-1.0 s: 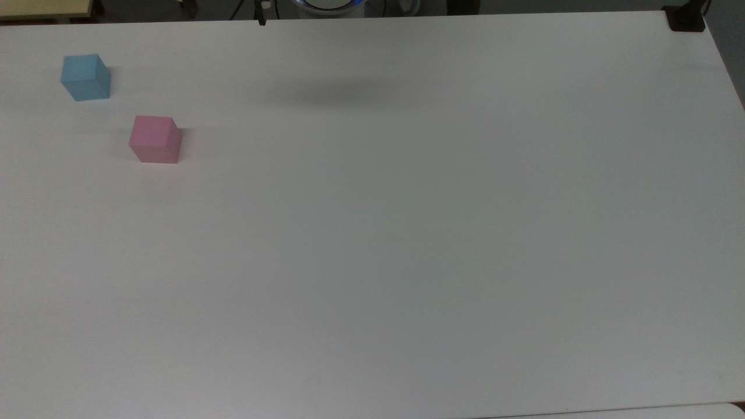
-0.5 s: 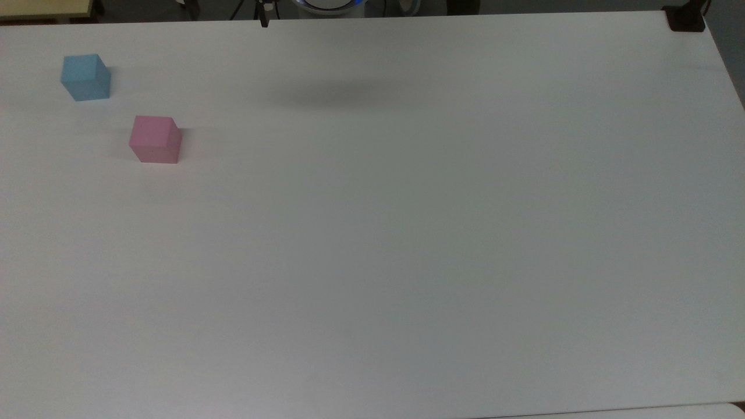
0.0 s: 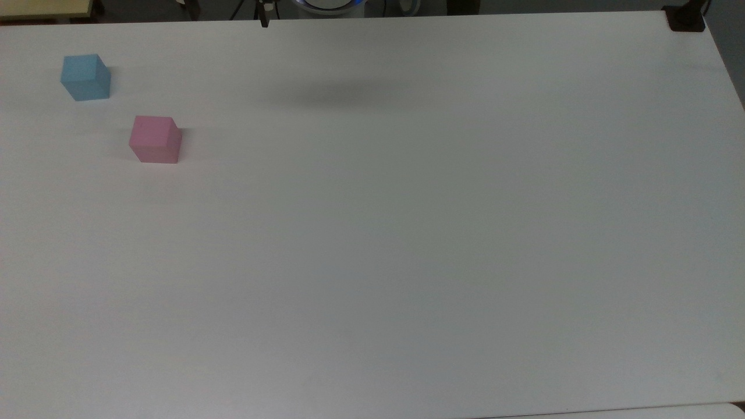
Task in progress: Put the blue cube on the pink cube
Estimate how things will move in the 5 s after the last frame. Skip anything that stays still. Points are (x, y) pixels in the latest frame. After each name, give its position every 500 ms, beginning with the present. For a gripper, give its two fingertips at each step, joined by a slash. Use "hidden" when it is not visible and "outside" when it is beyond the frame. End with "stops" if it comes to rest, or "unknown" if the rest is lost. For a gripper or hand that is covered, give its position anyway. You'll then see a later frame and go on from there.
blue cube: (86, 77) (86, 77) (86, 77) (86, 77) (86, 77) (86, 77) (90, 75) (111, 90) (135, 111) (145, 122) (145, 123)
black robot gripper: (194, 17)/(264, 26) (172, 15)/(243, 24) (21, 1)/(87, 6) (34, 13)/(94, 12) (51, 53)/(106, 54) (58, 74)/(108, 76) (64, 68)/(107, 76) (84, 79)/(129, 92) (110, 99)/(154, 114) (119, 112)/(163, 126) (113, 114)/(167, 123)

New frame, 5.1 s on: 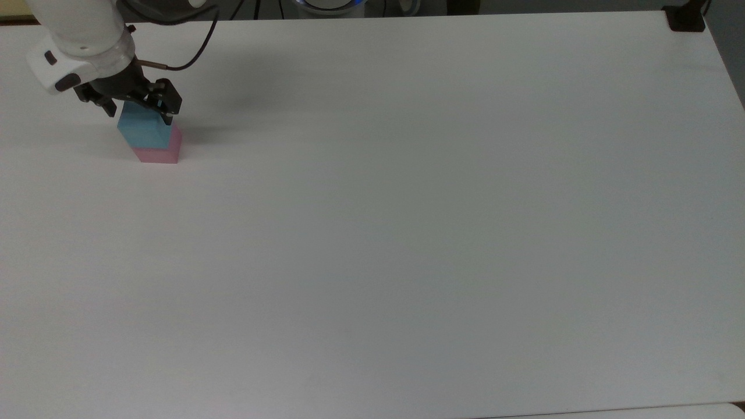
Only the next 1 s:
black robot gripper: (112, 114)/(168, 122) (98, 35)/(155, 57) outside

